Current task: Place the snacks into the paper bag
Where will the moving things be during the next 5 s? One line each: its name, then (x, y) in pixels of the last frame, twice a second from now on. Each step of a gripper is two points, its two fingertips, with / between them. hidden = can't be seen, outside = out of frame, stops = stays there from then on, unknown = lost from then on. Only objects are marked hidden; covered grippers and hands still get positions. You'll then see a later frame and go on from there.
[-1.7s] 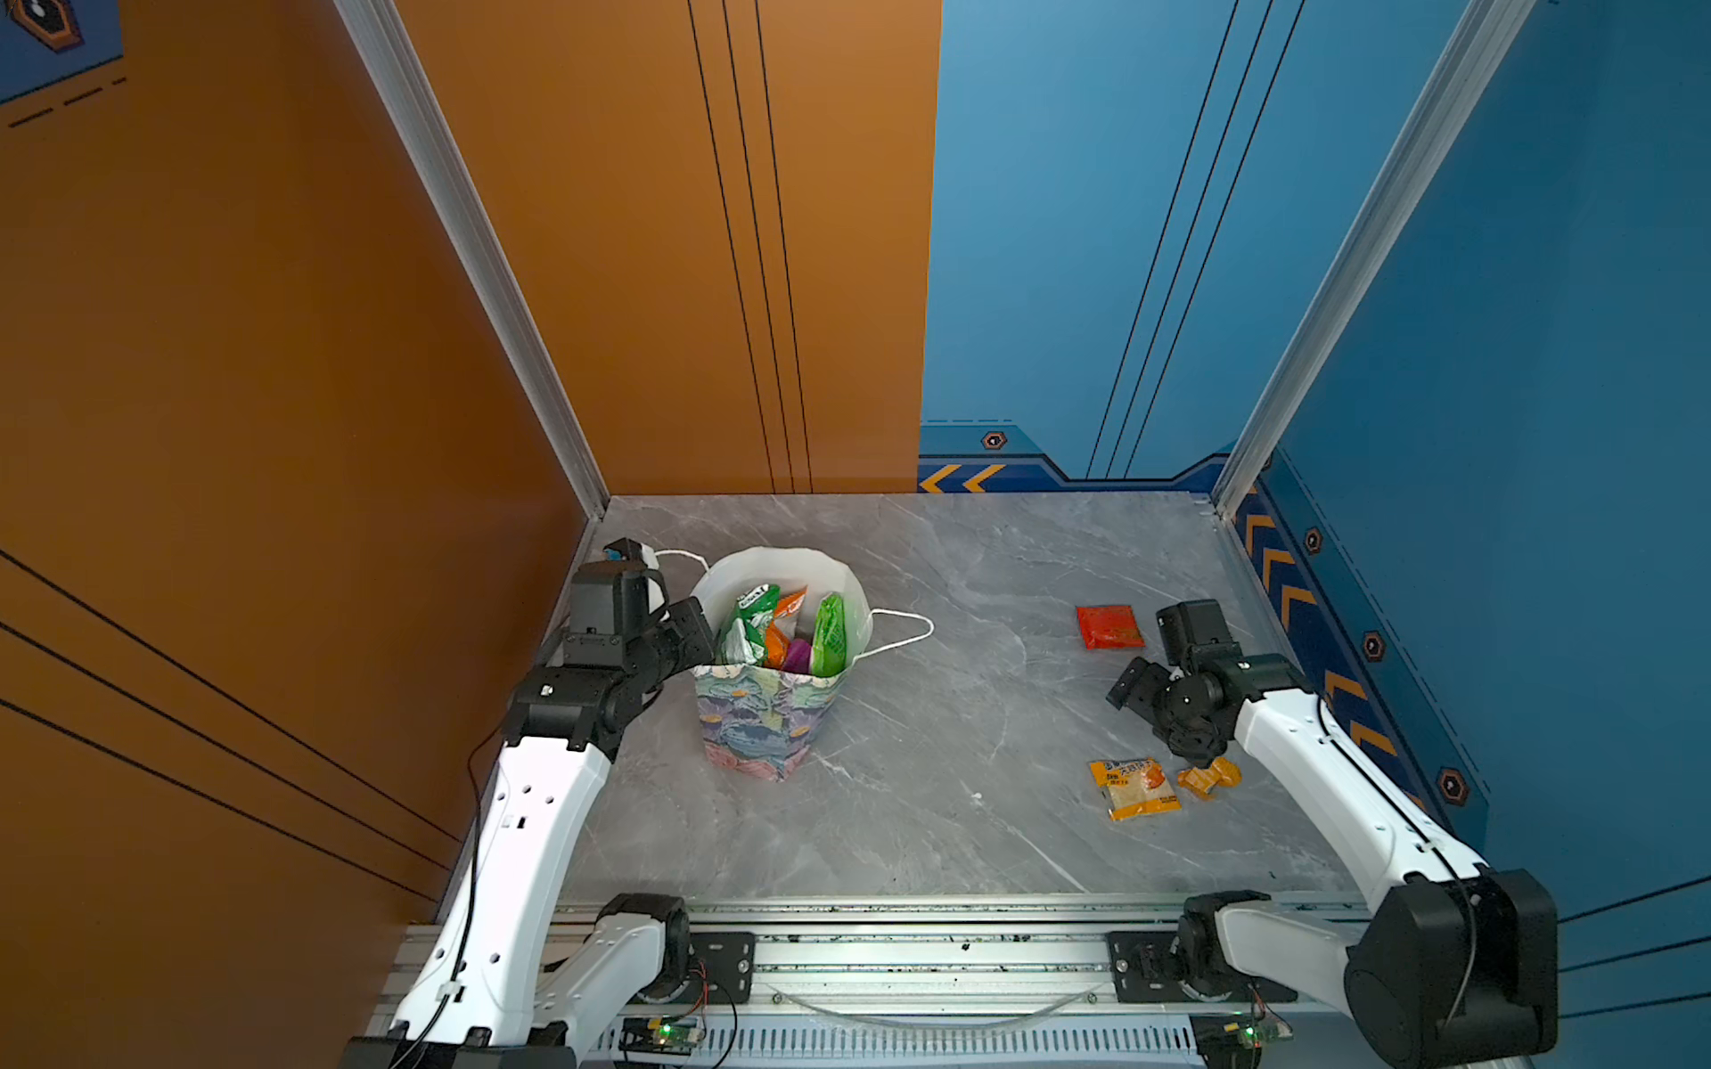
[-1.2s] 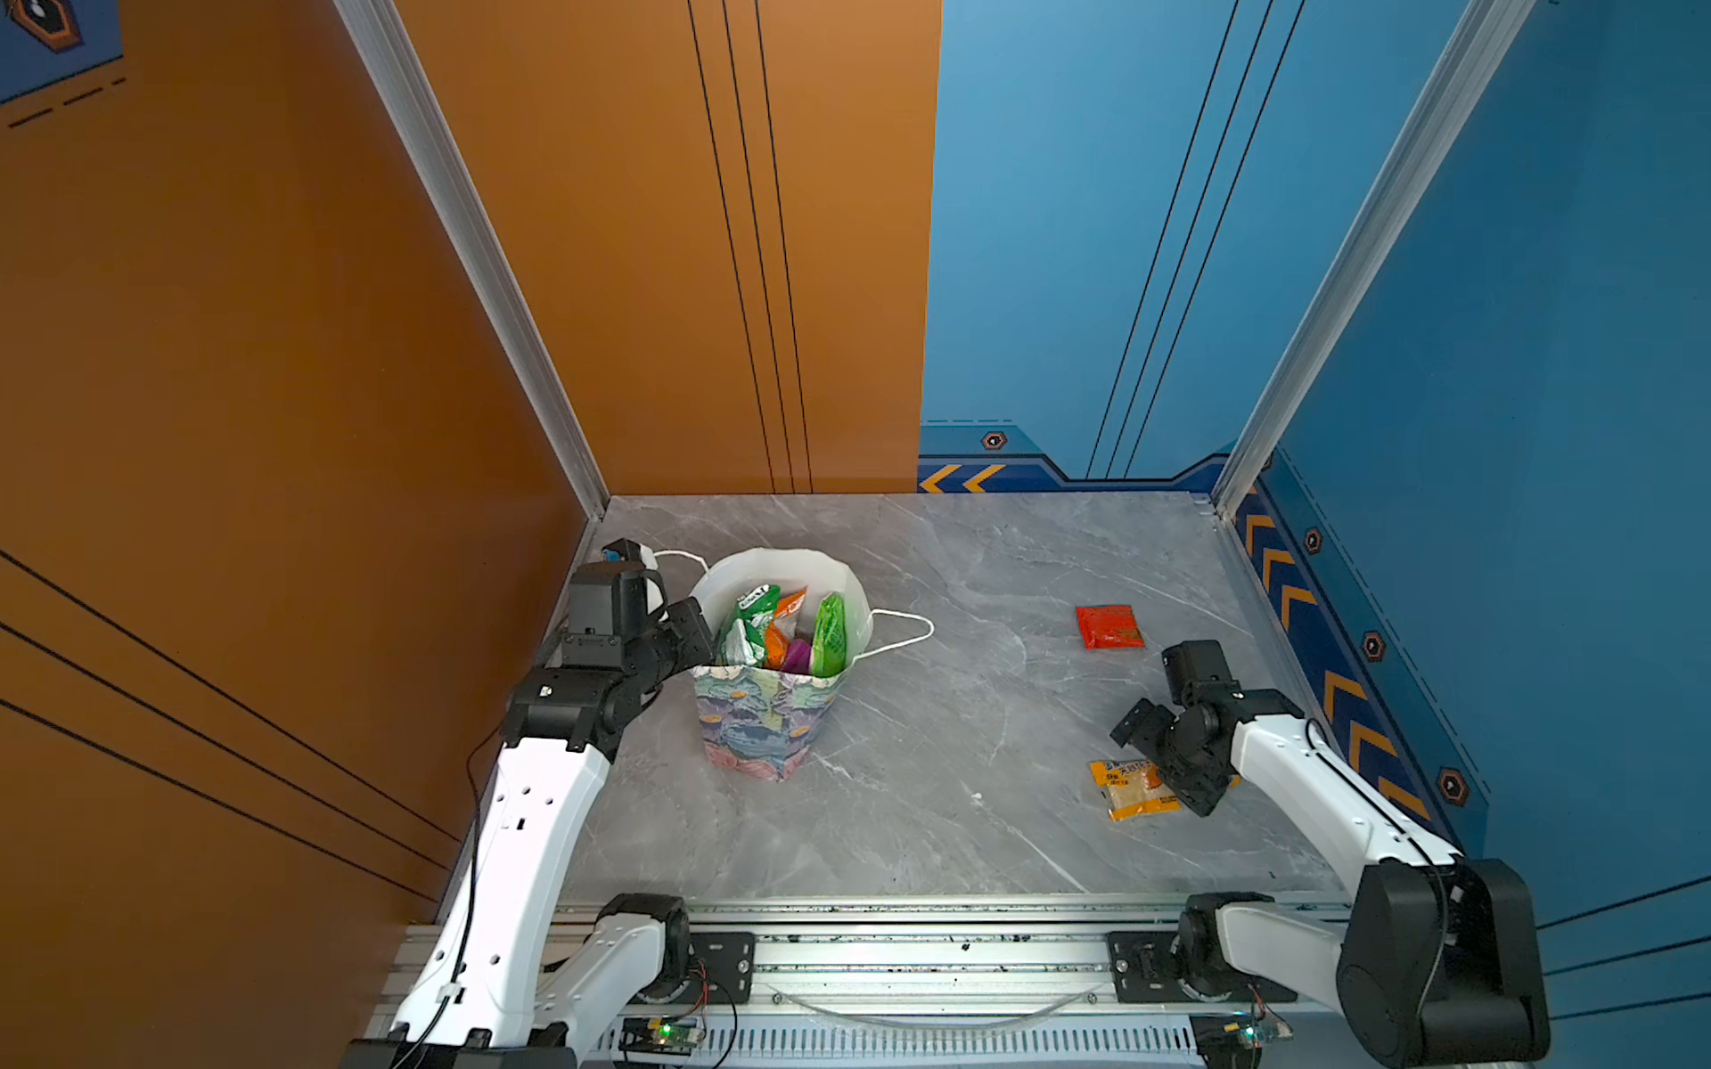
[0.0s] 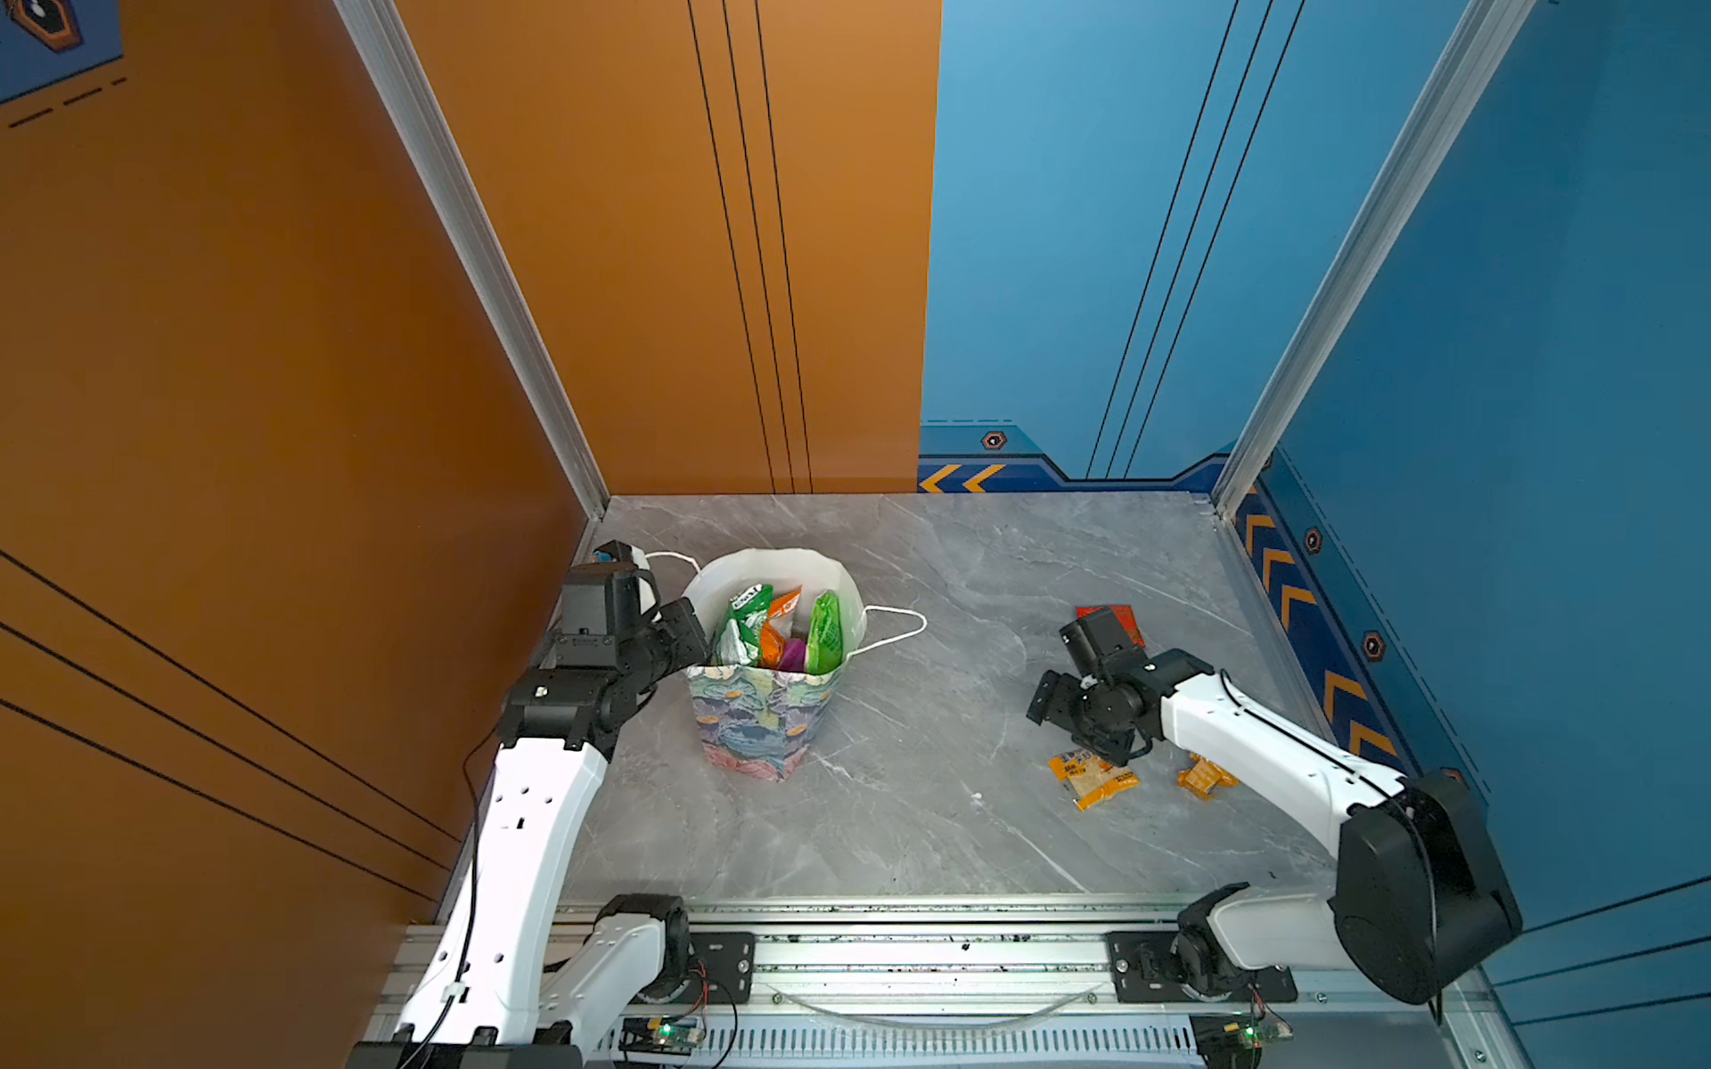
orange printed snack packet: (1091, 775) (1091, 775) (1089, 773) (1082, 761) (1076, 730) (1015, 614) (936, 538) (854, 554) (805, 601) (791, 617) (784, 632)
robot's right gripper: (1033, 713)/(1088, 744) (1115, 735)/(1165, 776) (1103, 765)/(1140, 794) (1103, 769)/(1111, 774) (1095, 734)/(1098, 736) (1069, 605)/(1071, 607) (965, 535)/(968, 536) (881, 549)/(884, 549) (834, 606)/(838, 605) (816, 604)/(821, 602) (797, 611)/(801, 609)

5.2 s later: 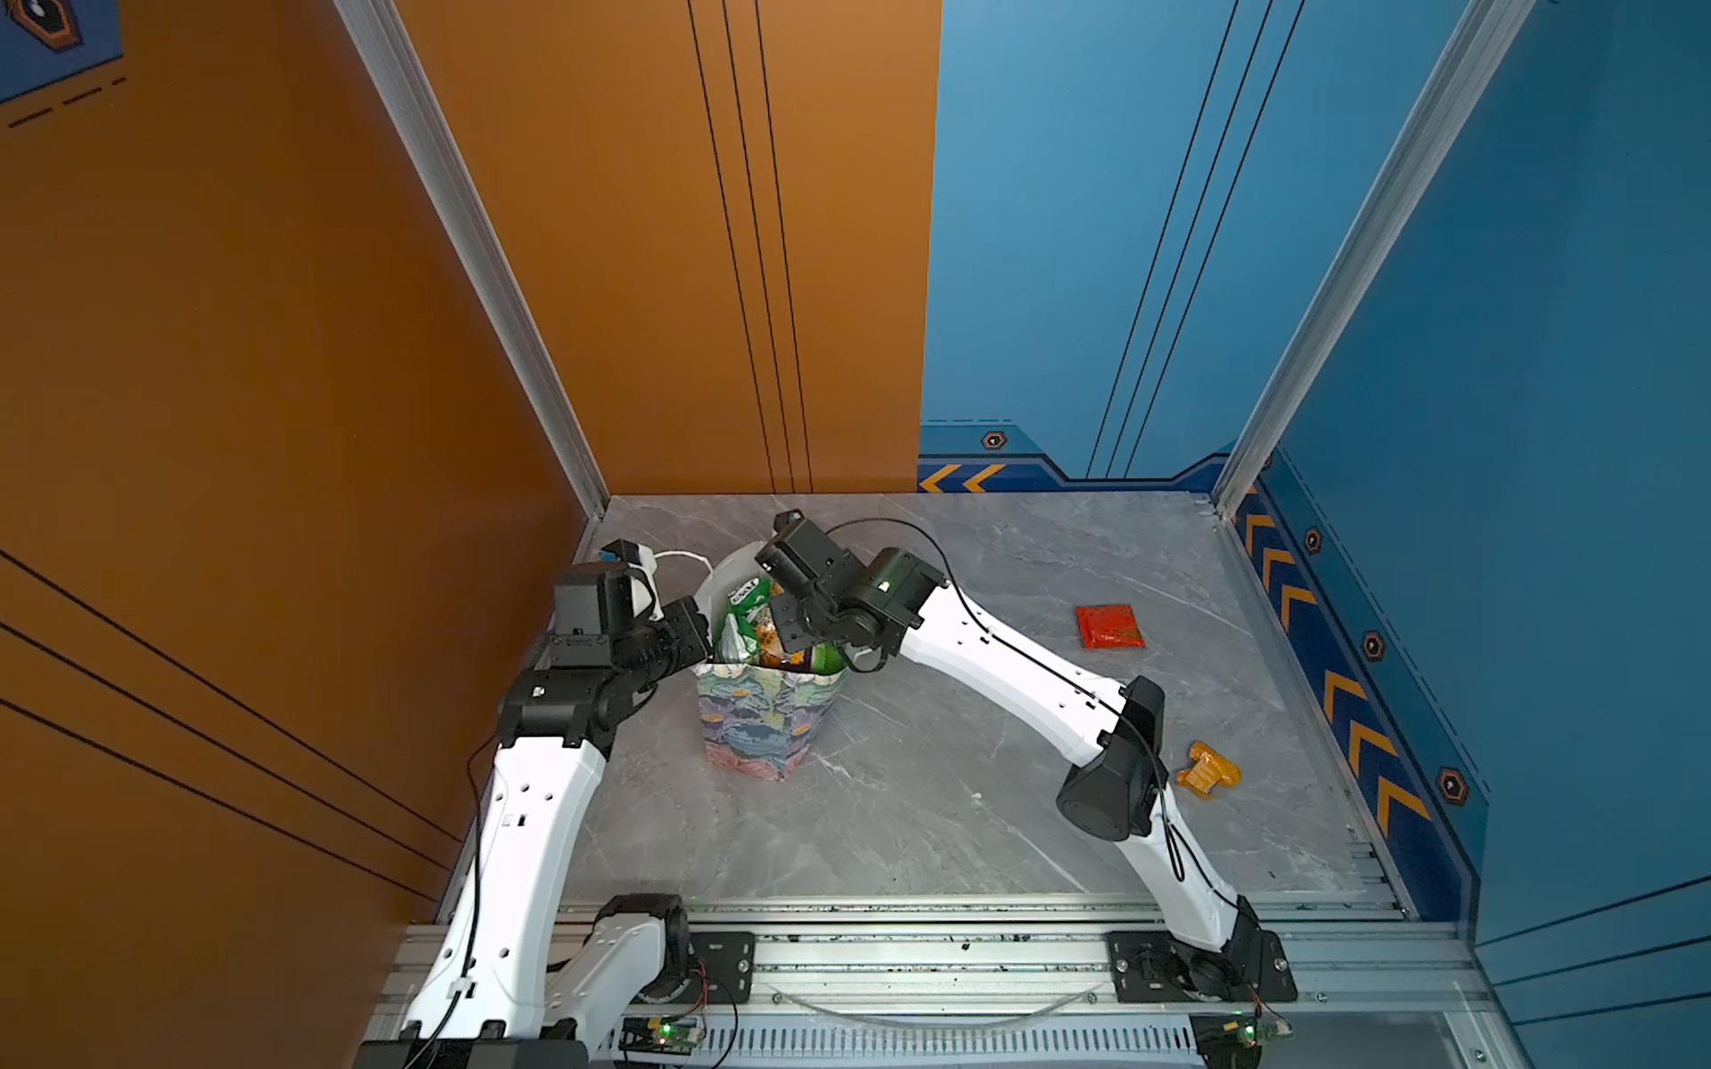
robot's right gripper: (795, 613)/(801, 611) (788, 618)/(808, 612) (779, 608)/(809, 598) (842, 573)/(884, 562) (1063, 558)/(1100, 573) (1129, 597)/(1157, 625) (1117, 616)/(1148, 647) (1110, 624)/(1141, 652) (1117, 631)/(1128, 641) (1126, 648)/(1126, 648) (1132, 647)/(1133, 647)

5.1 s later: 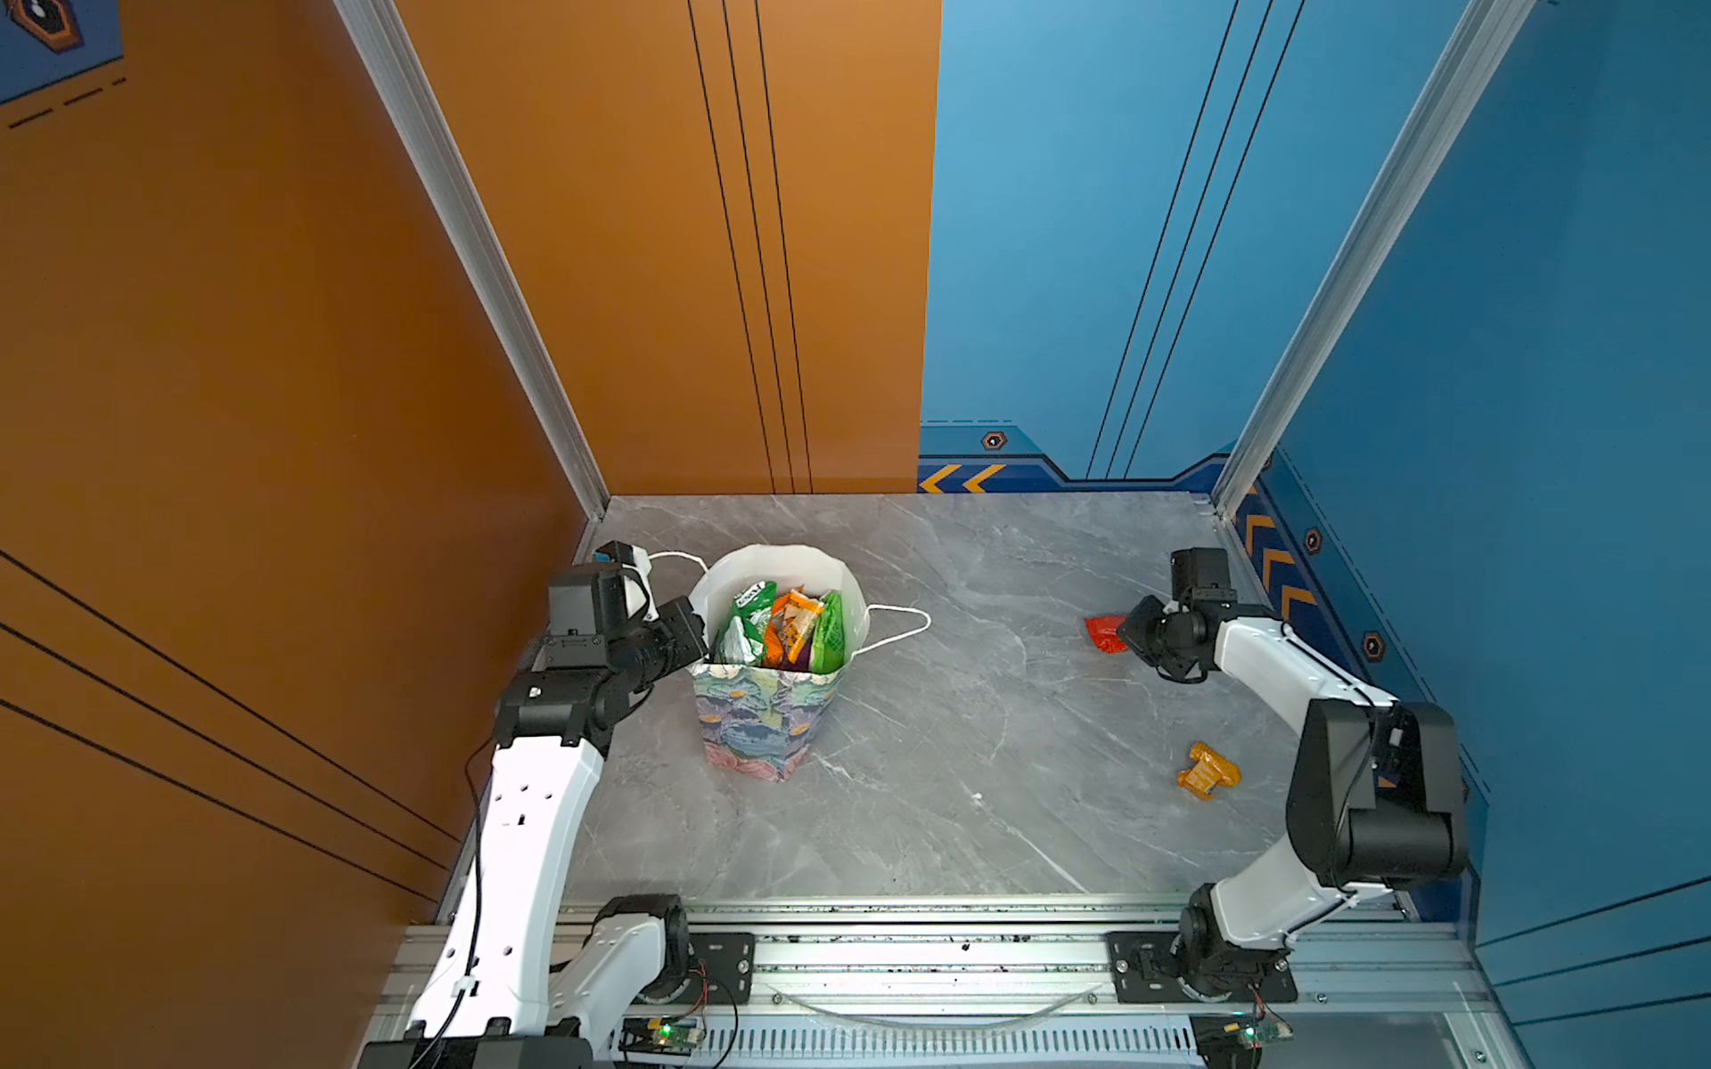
red snack packet: (1112, 631) (1085, 585) (1003, 519) (887, 536) (825, 589) (807, 613) (798, 628) (792, 639) stops
robot's right gripper: (1130, 641)/(1131, 641) (1100, 597)/(1101, 597) (1029, 527)/(1030, 528) (919, 539)/(920, 539) (848, 592)/(849, 591) (833, 611)/(834, 611) (811, 631)/(812, 631) (802, 649)/(805, 648) (792, 647)/(814, 636) (824, 600)/(861, 584) (977, 569)/(1018, 566)

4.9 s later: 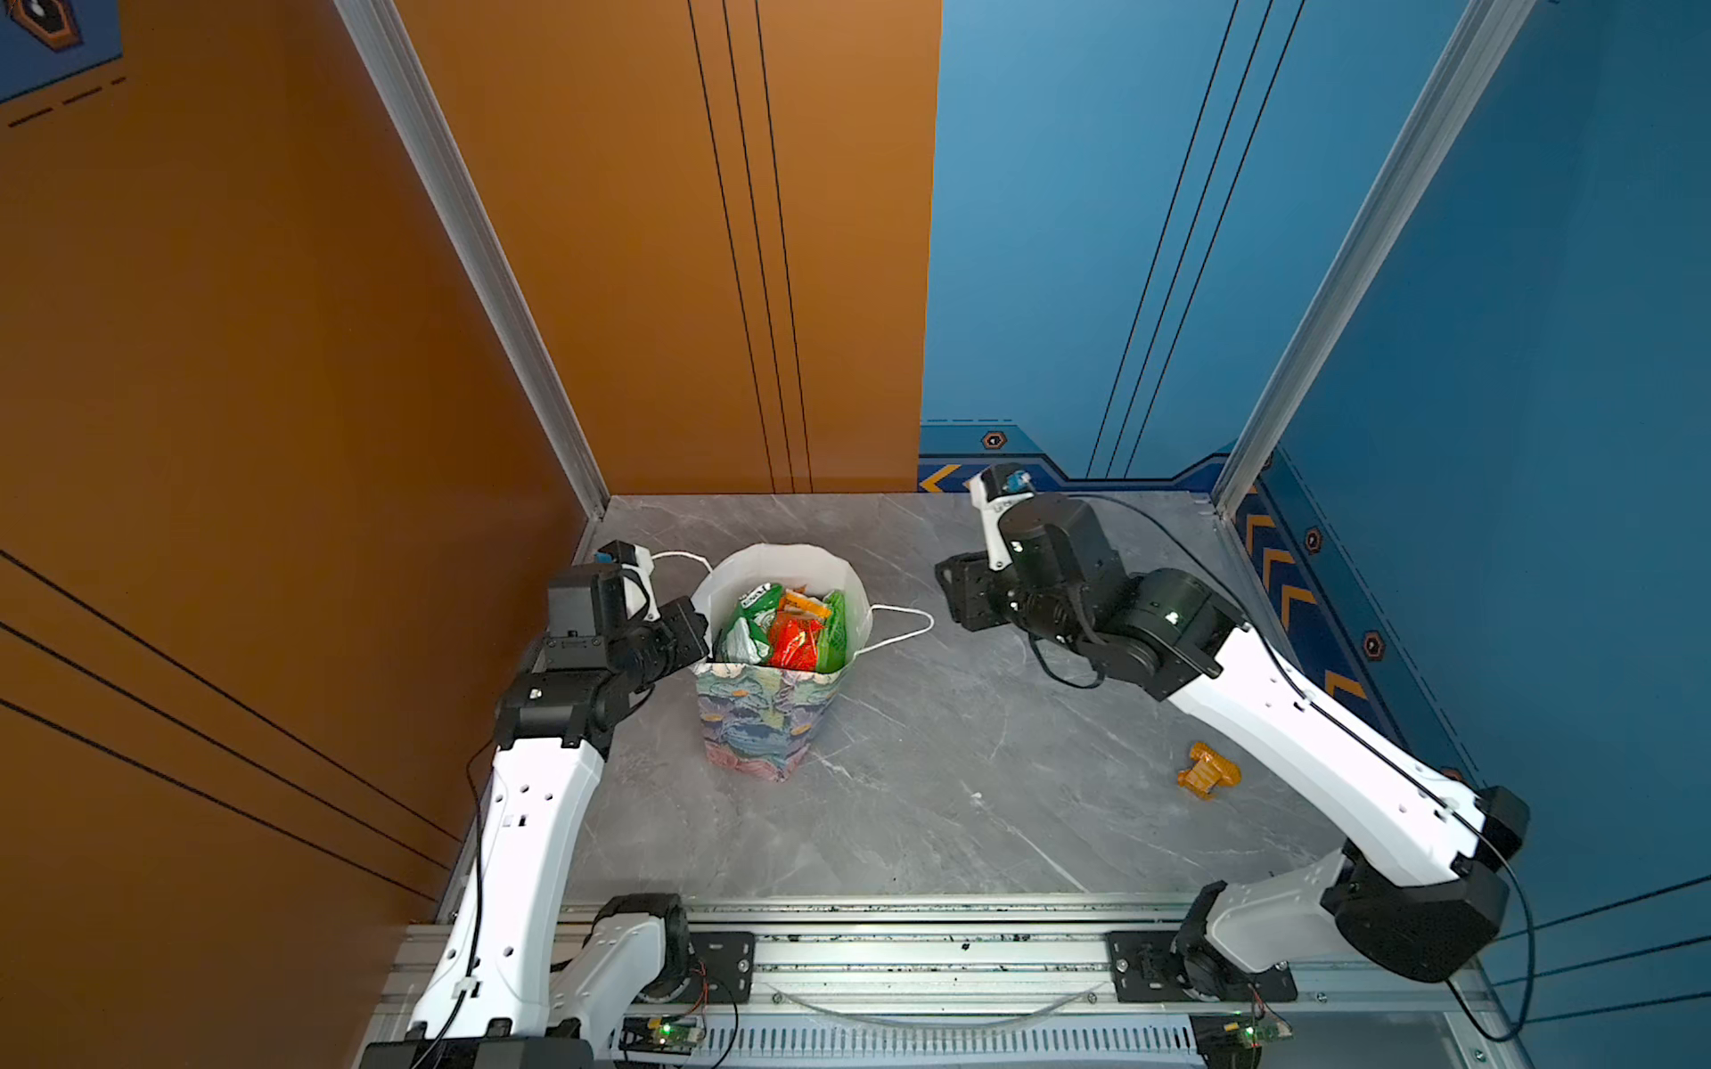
small orange wrapped snack: (1208, 772) (1208, 772) (1208, 772) (1208, 772) (1208, 772) (1191, 766) (1182, 764) (1175, 758) (1172, 750) (1169, 742) (1115, 664)
robot's right gripper: (938, 571)/(979, 563) (1067, 610)/(1111, 619) (1141, 667)/(1186, 696) (1197, 710)/(1251, 762) (1172, 748)/(1221, 798) (1105, 726)/(1151, 760) (1146, 705)/(1197, 741) (1153, 736)/(1203, 771) (1149, 741)/(1176, 759) (1155, 743)/(1166, 751) (1134, 706)/(1145, 713)

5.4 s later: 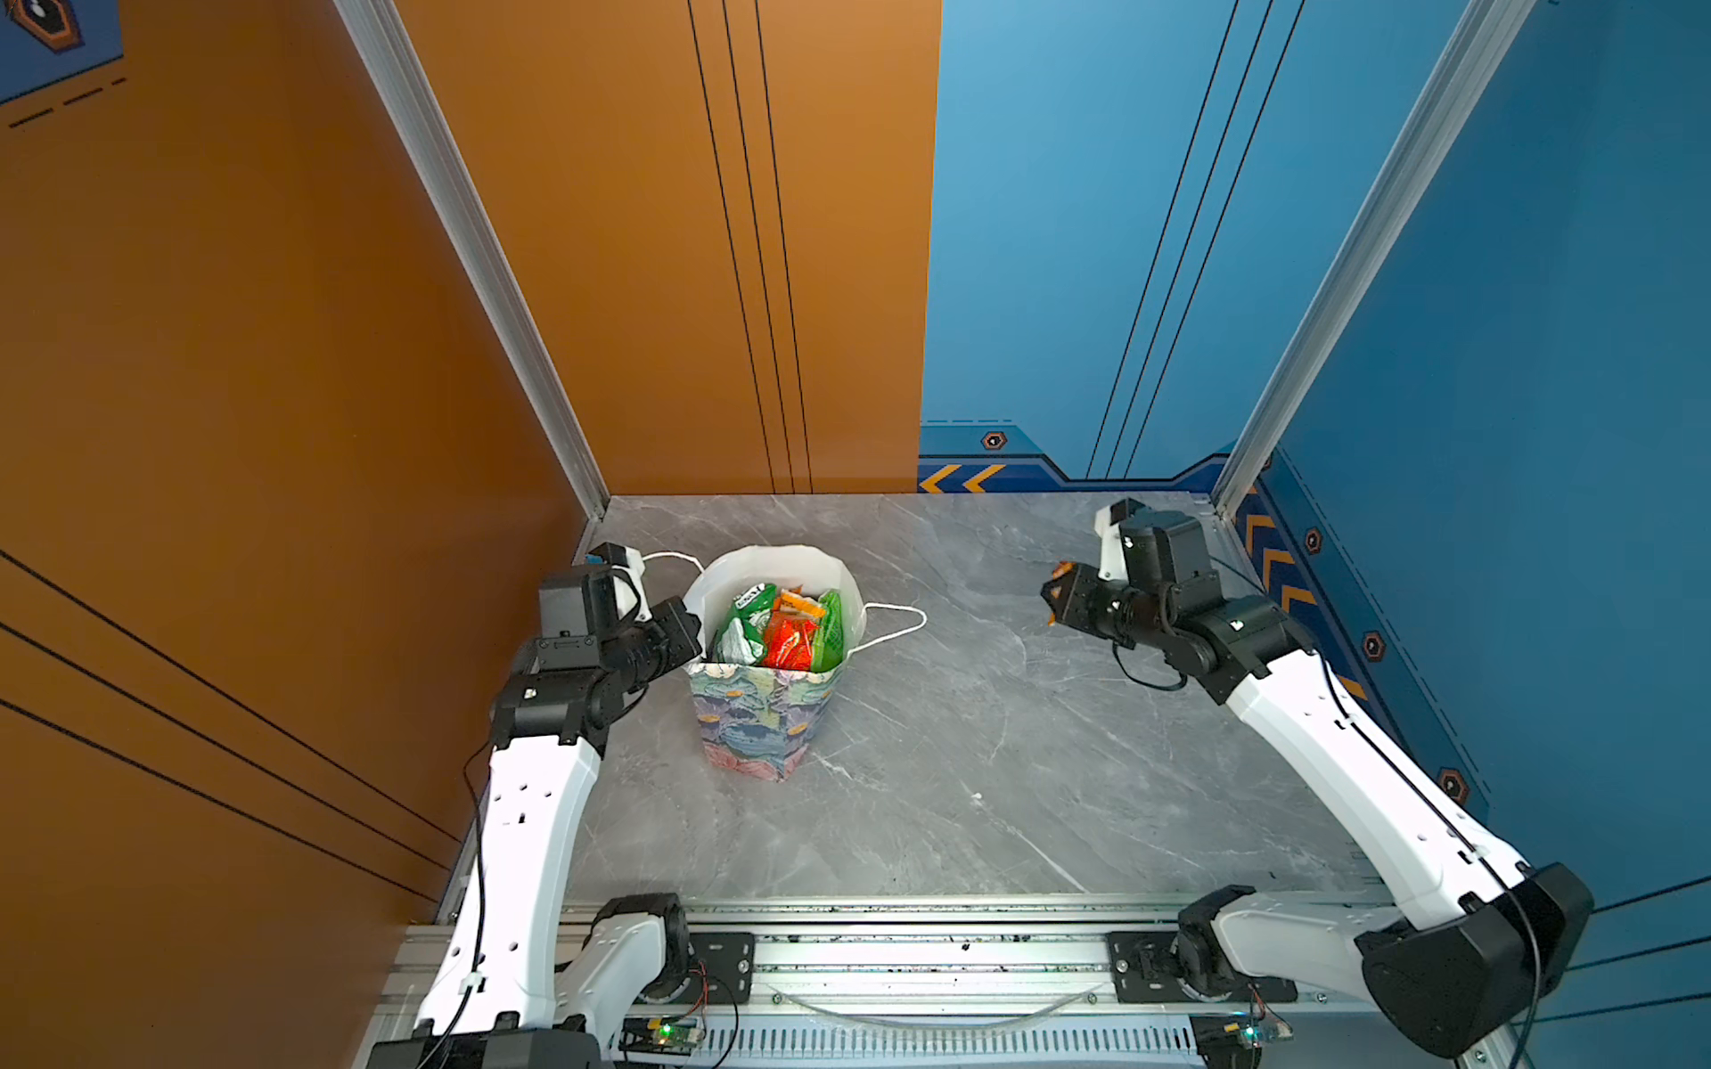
patterned paper bag: (770, 657) (770, 657) (770, 657) (770, 657) (770, 657) (770, 657) (770, 657) (770, 657) (779, 657) (800, 655) (822, 652)
orange printed snack packet: (797, 620) (797, 620) hidden hidden hidden hidden (797, 620) (797, 620) (804, 619) (824, 617) (844, 615)
red snack packet: (789, 644) (789, 644) (789, 644) (789, 644) hidden (791, 644) (791, 644) (791, 644) (800, 644) (823, 643) (846, 642)
small orange wrapped snack: (1061, 588) (893, 577) (804, 594) (775, 623) hidden (778, 647) (778, 647) (778, 647) (787, 647) (810, 647) (832, 647)
robot's left gripper: (697, 621)/(698, 620) (697, 621)/(698, 620) (698, 621)/(699, 620) (698, 621)/(699, 620) (698, 621)/(699, 620) (698, 621)/(699, 620) (699, 621)/(700, 620) (699, 621)/(700, 620) (699, 621)/(700, 620) (701, 623)/(701, 623) (755, 624)/(755, 624)
robot's right gripper: (1044, 591)/(1054, 594) (865, 566)/(877, 564) (780, 620)/(792, 615) (761, 643)/(772, 638) (756, 656)/(786, 643) (784, 617)/(827, 600) (843, 599)/(885, 592) (849, 611)/(886, 608) (845, 627)/(867, 625) (840, 626)/(841, 625) (862, 618)/(863, 617)

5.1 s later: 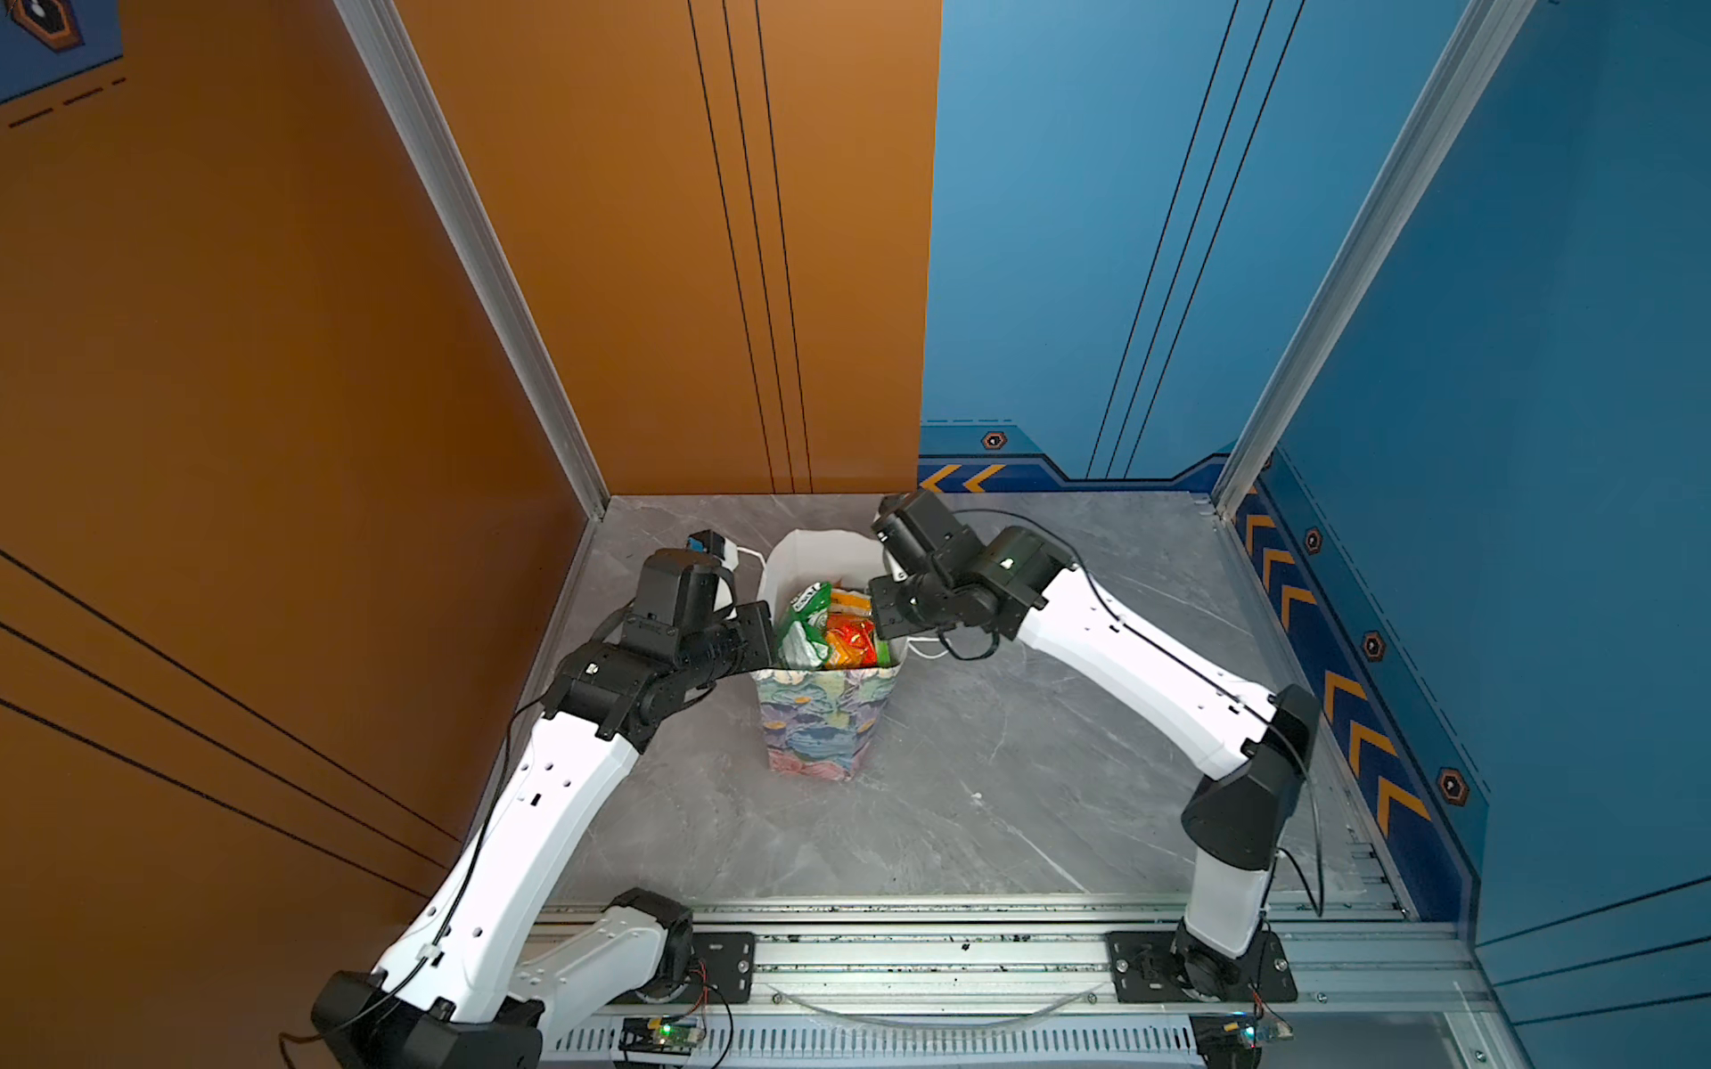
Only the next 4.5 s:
patterned paper bag: (826, 652) (909, 612) (933, 644) (935, 654) stops
orange printed snack packet: (847, 615) (925, 577) (952, 607) stops
red snack packet: (850, 641) (928, 612) (952, 636) stops
small orange wrapped snack: (837, 647) (912, 617) (938, 641) stops
robot's left gripper: (771, 626)/(771, 626) (852, 603)/(852, 603) (873, 620)/(874, 620) (856, 614)/(873, 612) (823, 603)/(878, 593) (794, 588)/(863, 577) (731, 597)/(799, 577) (673, 623)/(740, 593) (625, 646)/(687, 611) (625, 646)/(690, 624)
robot's right gripper: (886, 606)/(887, 606) (978, 563)/(979, 564) (1002, 600)/(1003, 600) (997, 608)/(998, 608) (988, 588)/(1008, 591) (985, 584)/(1017, 589) (988, 566)/(1038, 575) (1018, 538)/(1082, 555) (1162, 530)/(1226, 569) (1177, 593)/(1241, 631)

